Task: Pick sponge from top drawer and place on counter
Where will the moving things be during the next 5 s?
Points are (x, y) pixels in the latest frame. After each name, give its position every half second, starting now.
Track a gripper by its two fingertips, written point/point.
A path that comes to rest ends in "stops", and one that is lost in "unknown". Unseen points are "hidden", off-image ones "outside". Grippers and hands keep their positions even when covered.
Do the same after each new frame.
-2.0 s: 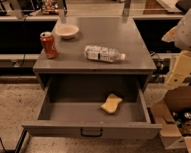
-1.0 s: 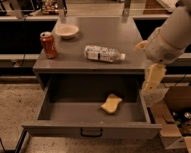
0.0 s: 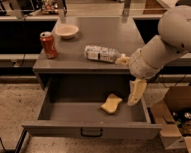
robot gripper: (116, 62)/(130, 105) (108, 72)/(131, 110) (104, 75)/(131, 111) (103, 76)/(131, 110) (102, 77)/(133, 108) (102, 79)/(135, 106) (101, 80)/(137, 104) (92, 89)/(127, 109) (86, 96)/(120, 113) (84, 101)/(118, 114) (87, 100)/(120, 111)

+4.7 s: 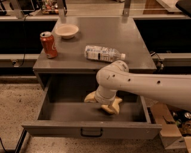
yellow sponge: (112, 104) (112, 104) (111, 104) (110, 104) (110, 101) (112, 96) (121, 89) (129, 83) (134, 77) (139, 70) (144, 67)
clear plastic bottle: (104, 54) (104, 54) (104, 54) (104, 54) (104, 54) (104, 54) (104, 54) (104, 54) (104, 54) (106, 53) (108, 52)
robot gripper: (84, 102)/(118, 114) (88, 99)/(121, 110) (93, 99)/(121, 108) (99, 101)/(119, 107) (103, 98)/(118, 104) (106, 92)/(120, 99) (114, 85)/(128, 94) (122, 79)/(137, 88) (126, 73)/(143, 80) (130, 66)/(148, 73) (135, 63)/(152, 71)

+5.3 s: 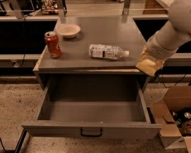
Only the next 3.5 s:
yellow sponge: (147, 66) (147, 65) (143, 63) (139, 61) (139, 57) (140, 56) (138, 56) (135, 55)
clear plastic bottle: (108, 52) (108, 52) (108, 52) (108, 52) (108, 52) (108, 52) (108, 52) (102, 52)
robot gripper: (139, 62)/(155, 71) (139, 61)/(156, 70) (135, 60)/(152, 67) (131, 57)/(148, 63) (130, 54)/(147, 59) (131, 54)/(148, 59) (129, 53)/(148, 58) (123, 51)/(149, 58)

